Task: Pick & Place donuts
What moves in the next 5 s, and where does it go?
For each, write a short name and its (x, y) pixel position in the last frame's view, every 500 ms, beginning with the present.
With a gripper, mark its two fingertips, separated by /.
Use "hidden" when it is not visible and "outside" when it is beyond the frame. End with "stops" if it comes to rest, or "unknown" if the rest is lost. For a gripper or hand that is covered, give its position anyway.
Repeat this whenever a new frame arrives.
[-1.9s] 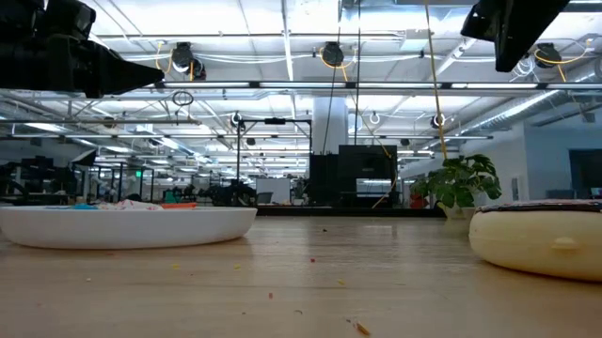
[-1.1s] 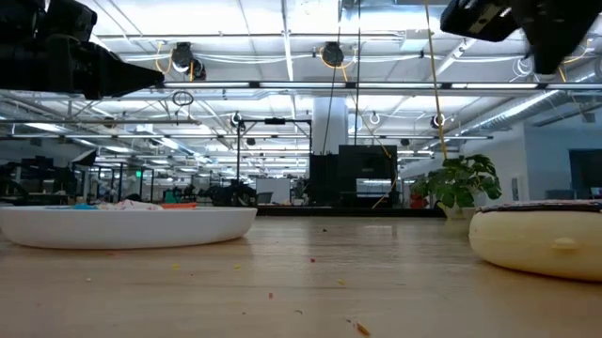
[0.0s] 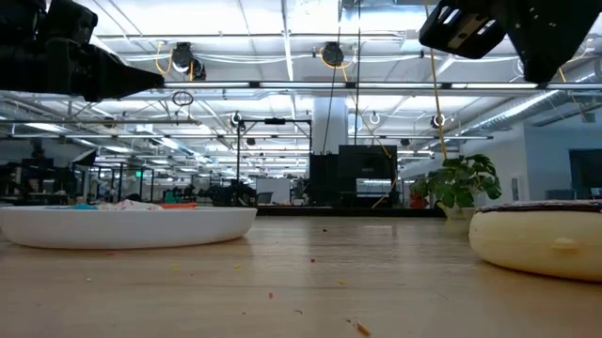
chocolate-frosted donut: (563, 240) (563, 240) (563, 240) (563, 240) (563, 240) (551, 202) (531, 137) (511, 72) (534, 98) (568, 146) (600, 194)
robot's right gripper: (538, 75)/(538, 75) (502, 84)/(502, 84) (478, 85)/(447, 96) (492, 134)/(450, 140) (531, 197)/(478, 198) (538, 239)/(485, 232) (491, 218)/(486, 217) (475, 77)/(473, 78) (580, 98)/(579, 98) outside outside

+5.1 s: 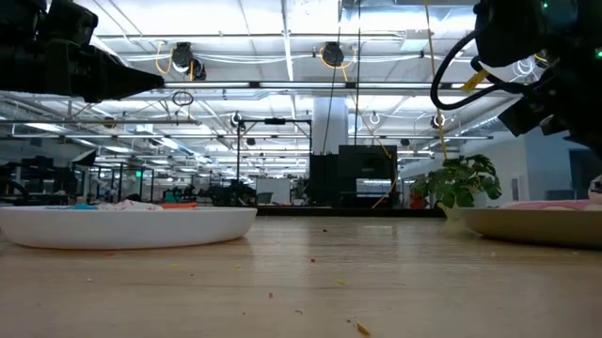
olive-brown plate: (572, 227) (571, 227) (559, 227) (554, 227) (550, 227) stops
pink-frosted donut: (550, 214) (543, 214) (523, 213) (518, 214) (513, 214) stops
robot's right gripper: outside outside (584, 193)/(583, 193) (588, 195)/(576, 192) (572, 191)/(552, 187) (534, 135)/(521, 140) (549, 63)/(546, 64) (590, 35)/(580, 41) outside outside outside

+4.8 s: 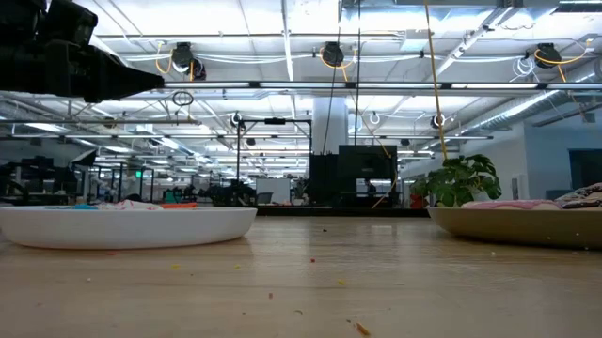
blue-frosted donut: hidden hidden hidden hidden hidden (600, 129) (598, 150) (593, 186) (591, 202) stops
robot's left gripper: (166, 79)/(165, 78) (166, 78)/(165, 78) (166, 78)/(165, 78) (166, 77)/(165, 76) (166, 76)/(165, 75) (166, 77)/(165, 77) (166, 77)/(165, 77) (166, 77)/(165, 77) (166, 77)/(165, 77) (166, 77)/(165, 77) (166, 59)/(166, 59)
robot's right gripper: outside outside outside outside outside (567, 76)/(565, 77) (594, 175)/(593, 175) (586, 202)/(585, 202) (582, 201)/(571, 204) (559, 170)/(546, 180) outside/(494, 4)

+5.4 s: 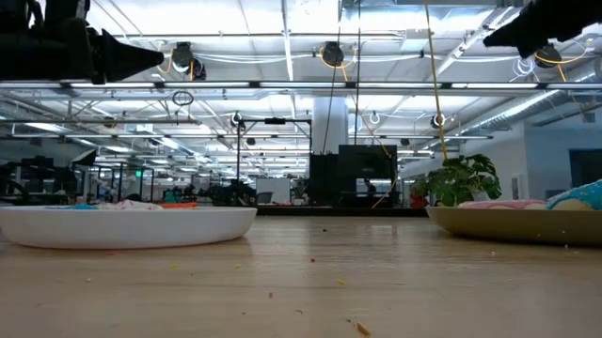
robot's left gripper: (166, 55)/(166, 55) (174, 72)/(174, 72) (168, 52)/(168, 51) (154, 85)/(154, 85) (155, 95)/(154, 95) stops
robot's right gripper: (490, 28)/(489, 29) (485, 41)/(485, 41) (483, 43)/(483, 43) (479, 67)/(479, 67) (475, 77)/(475, 77) (475, 70)/(475, 70) stops

